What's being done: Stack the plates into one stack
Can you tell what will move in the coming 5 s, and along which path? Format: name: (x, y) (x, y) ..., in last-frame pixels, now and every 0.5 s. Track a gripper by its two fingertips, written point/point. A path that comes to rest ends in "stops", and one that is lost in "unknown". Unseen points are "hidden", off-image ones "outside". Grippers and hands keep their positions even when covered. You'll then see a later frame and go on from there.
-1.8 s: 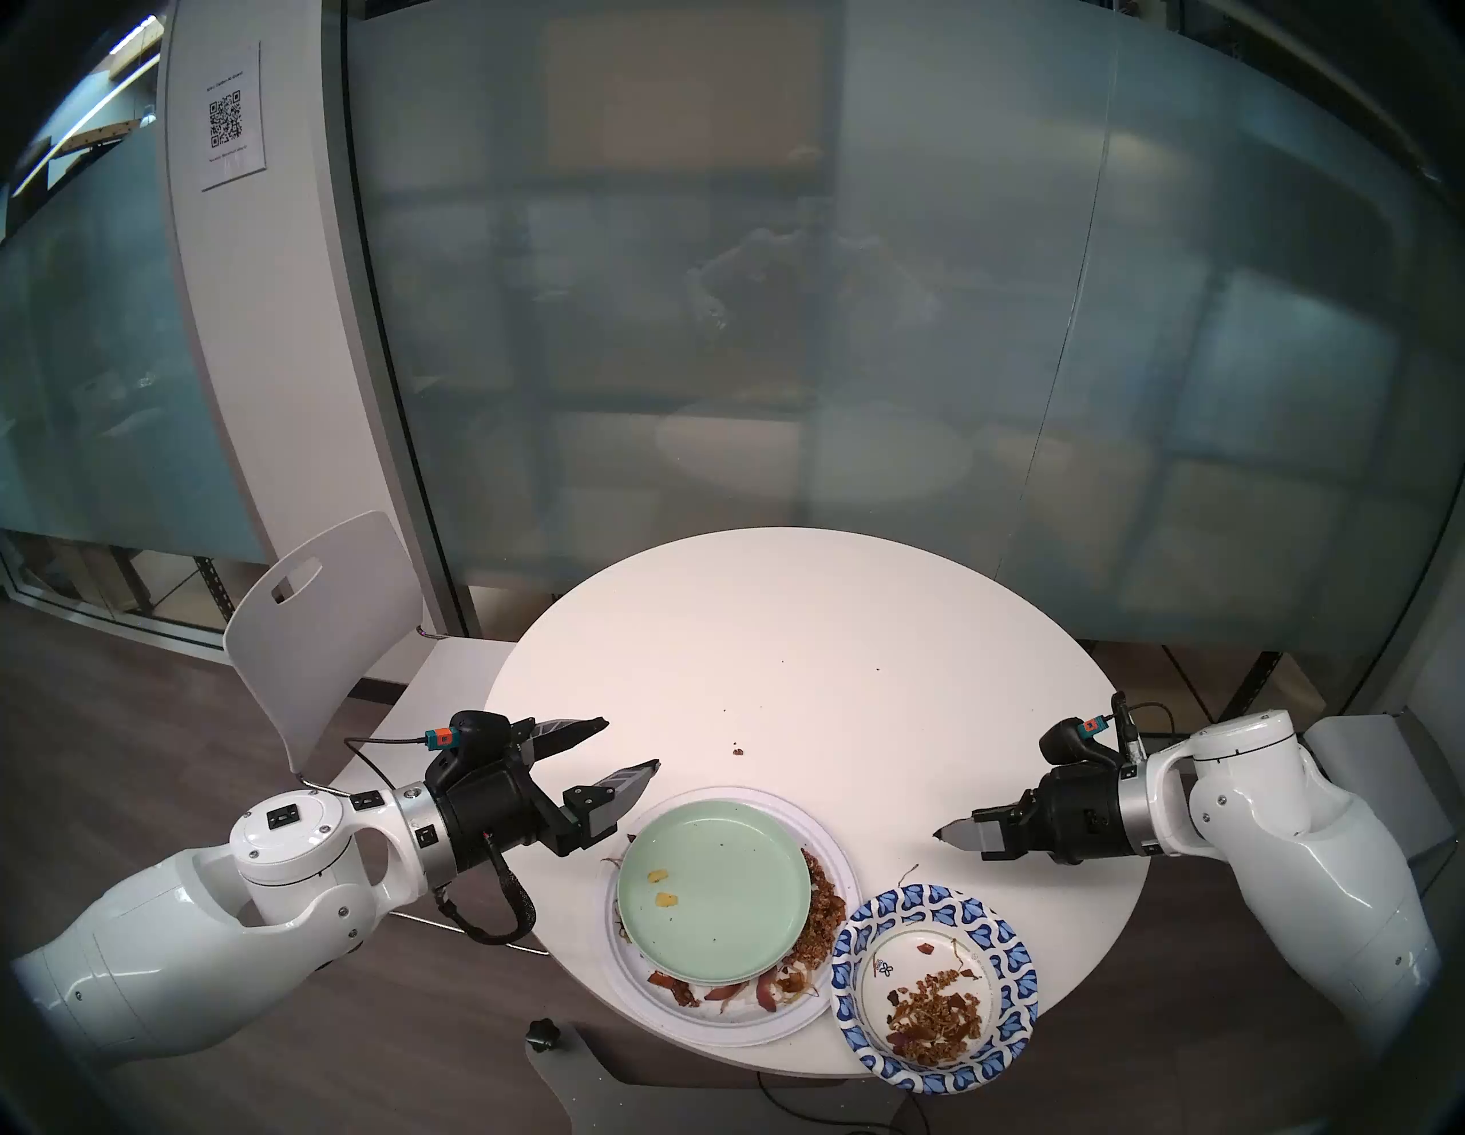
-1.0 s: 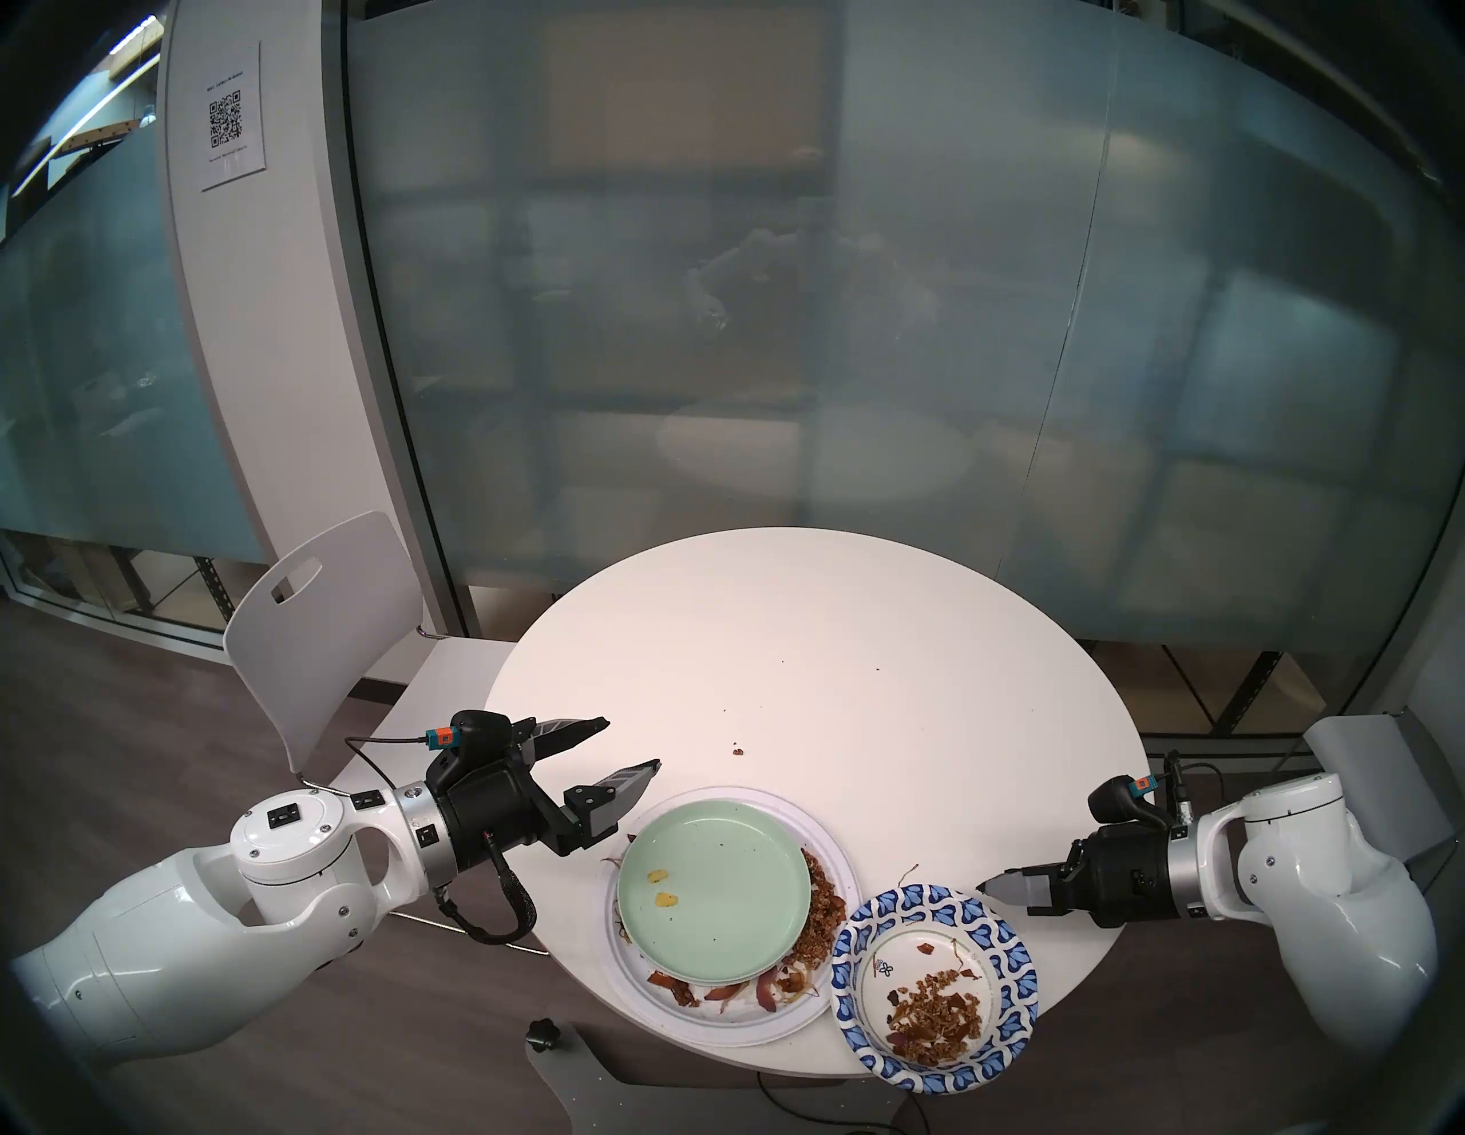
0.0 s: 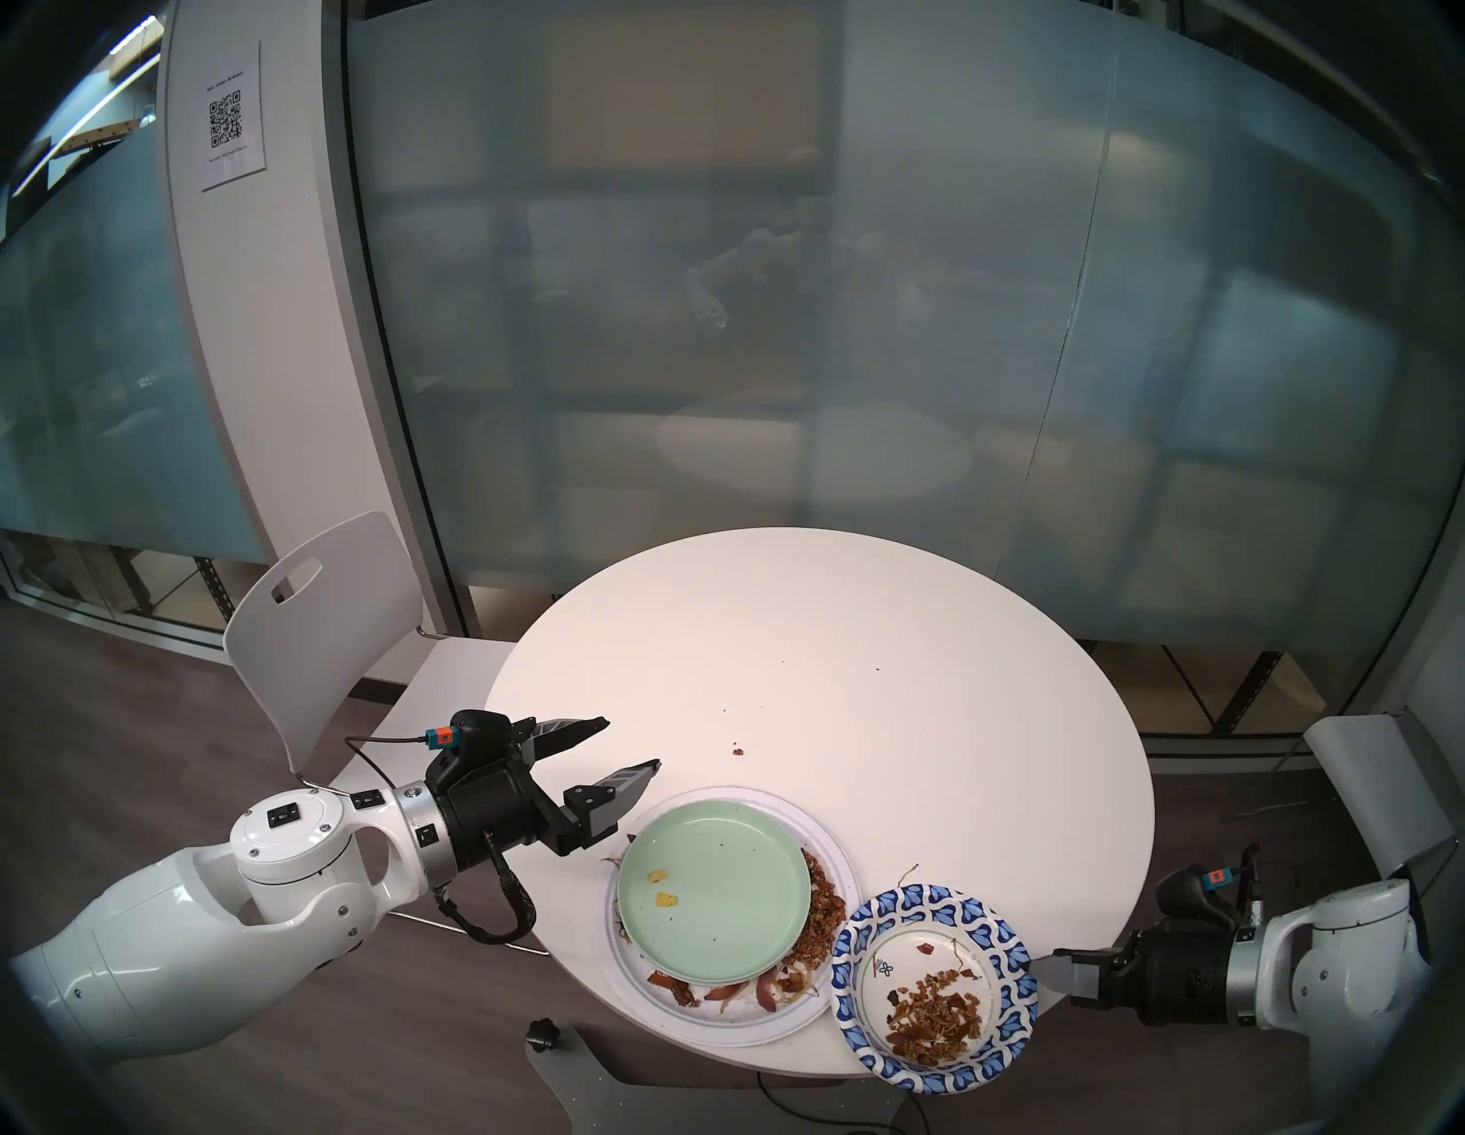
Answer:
blue patterned paper bowl: (934, 986) (934, 986) (934, 986) (934, 986) (934, 986) (934, 986) (935, 985) (943, 972) (961, 954) (980, 931) (936, 897)
robot's right gripper: (1055, 960)/(1022, 966) (1048, 987)/(1015, 996) (1037, 986)/(1008, 993) (1022, 972)/(998, 977) (1008, 955)/(984, 960) (995, 942)/(973, 948) (990, 940)/(973, 945) (1000, 934)/(987, 937) (1013, 923)/(1011, 923) (1031, 907)/(1029, 907) (985, 870)/(983, 869)

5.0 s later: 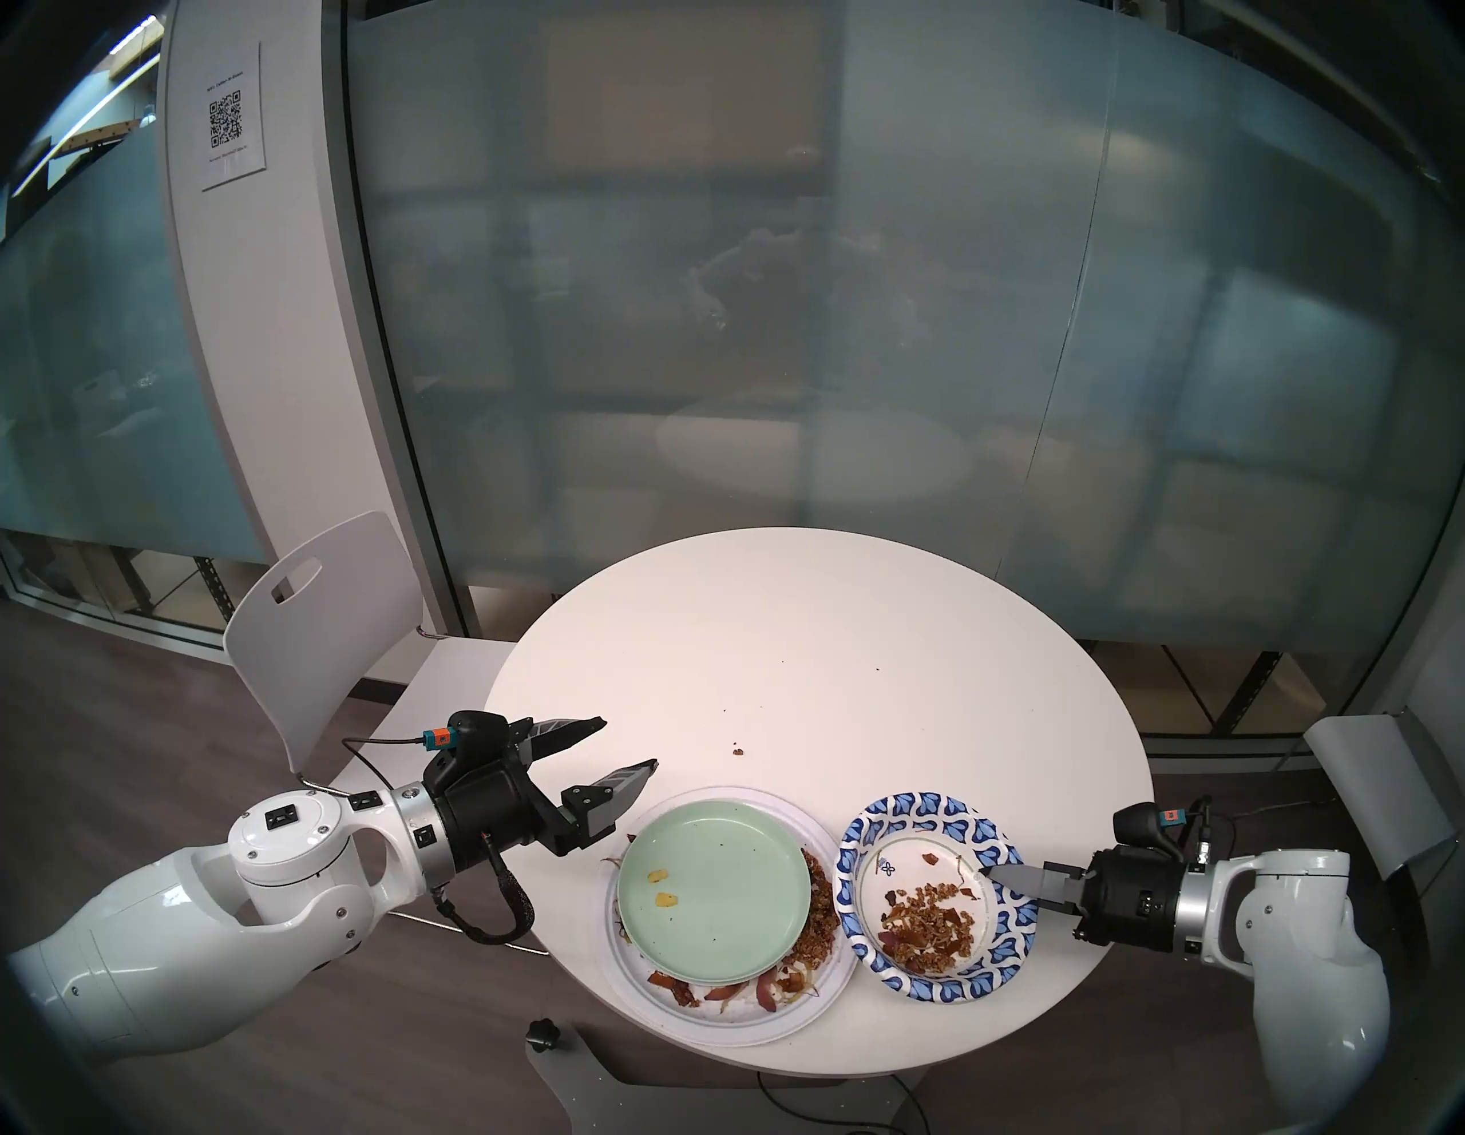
blue patterned paper bowl: (936, 897) (868, 879) (794, 872) (744, 870) (705, 863) stops
robot's right gripper: (985, 870)/(983, 869) (918, 842)/(917, 842) (847, 831)/(845, 831) (797, 831)/(795, 831) (756, 821)/(755, 821) (748, 816)/(742, 817) (765, 804)/(751, 809) (836, 781)/(814, 787) (920, 746)/(894, 752) (994, 729)/(963, 730) (1003, 742)/(965, 743)

